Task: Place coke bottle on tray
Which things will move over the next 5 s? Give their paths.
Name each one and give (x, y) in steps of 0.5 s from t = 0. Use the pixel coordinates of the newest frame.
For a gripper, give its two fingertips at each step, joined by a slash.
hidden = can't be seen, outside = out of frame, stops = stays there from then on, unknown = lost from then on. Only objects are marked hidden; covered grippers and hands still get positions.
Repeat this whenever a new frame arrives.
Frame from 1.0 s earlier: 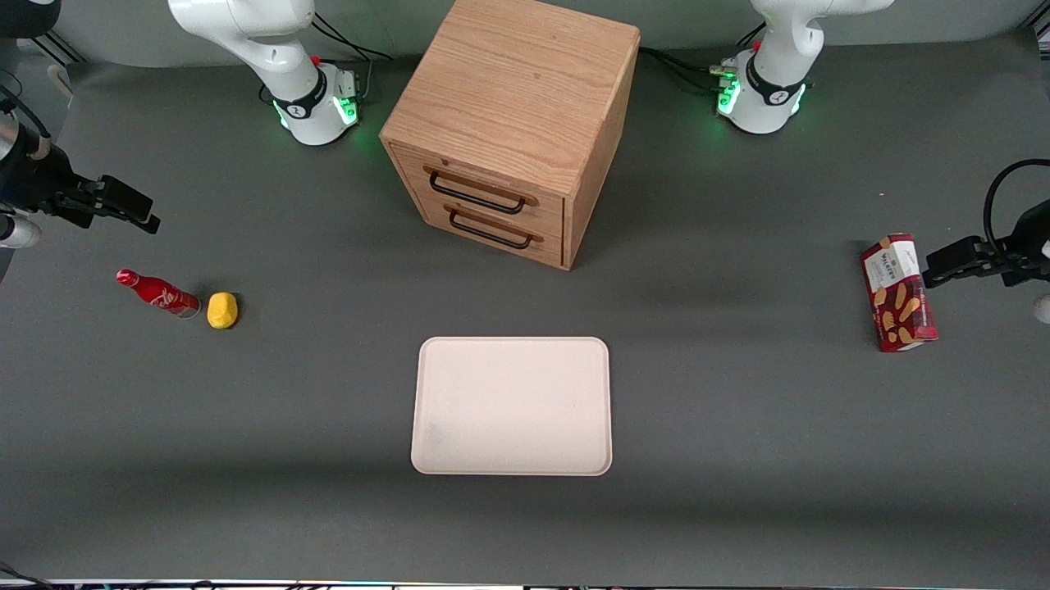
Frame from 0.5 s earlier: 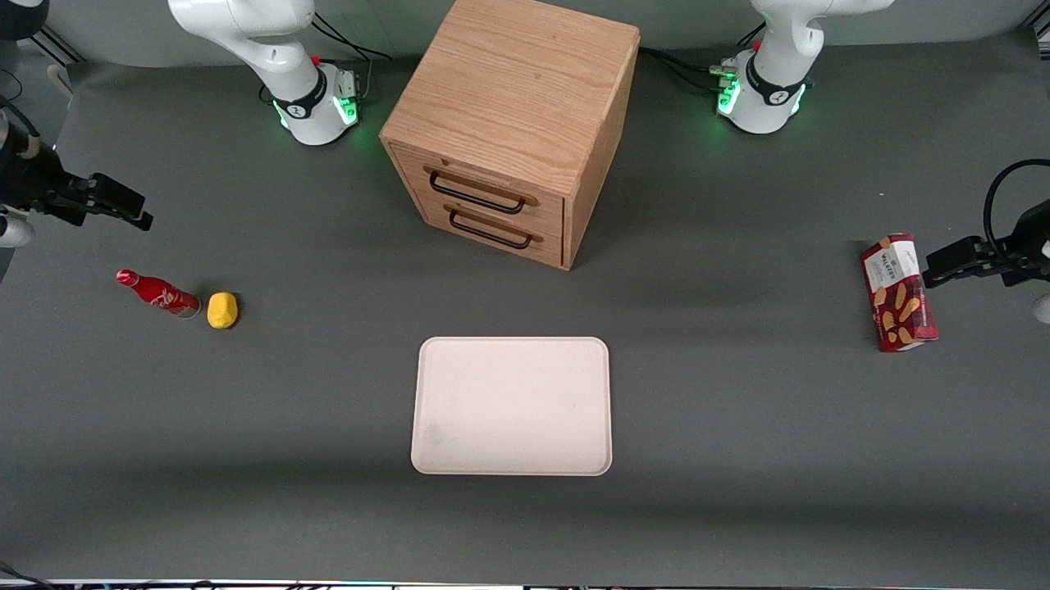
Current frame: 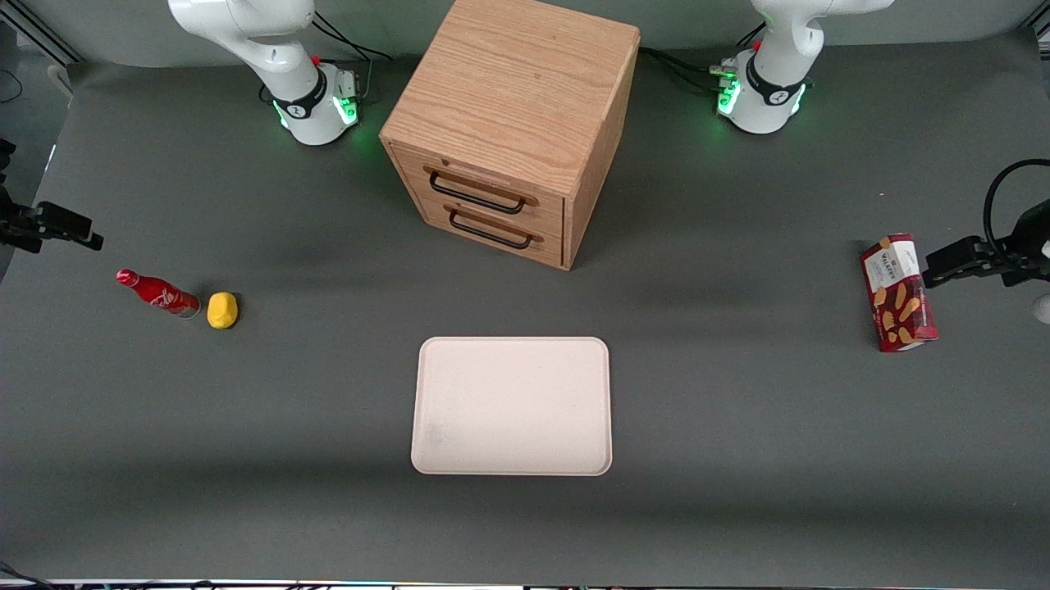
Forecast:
red coke bottle: (161, 295) (161, 295) (161, 295) (161, 295) (160, 295) (153, 296) (134, 298) (116, 300) (165, 317) (281, 361) (346, 389)
gripper: (43, 247)/(99, 245) (56, 267)/(107, 262) (88, 275)/(135, 271) (104, 279)/(150, 276) (118, 282)/(151, 278) (128, 283)/(144, 281) (95, 289)/(112, 285) (67, 284)/(88, 279) (115, 305)/(138, 301) (257, 351)/(279, 347) (346, 382)/(365, 376)

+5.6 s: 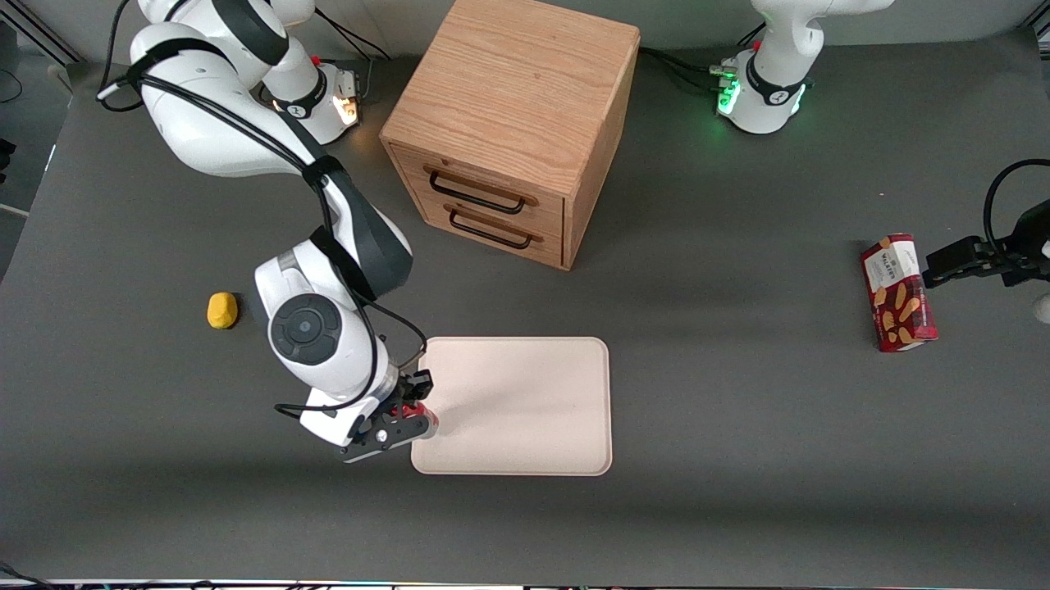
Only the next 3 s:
gripper: (393, 410)/(411, 404) (405, 419)/(423, 413) (394, 421)/(434, 410) (378, 431)/(430, 419) (271, 393)/(325, 396) (183, 269)/(237, 279) (120, 215)/(178, 214)

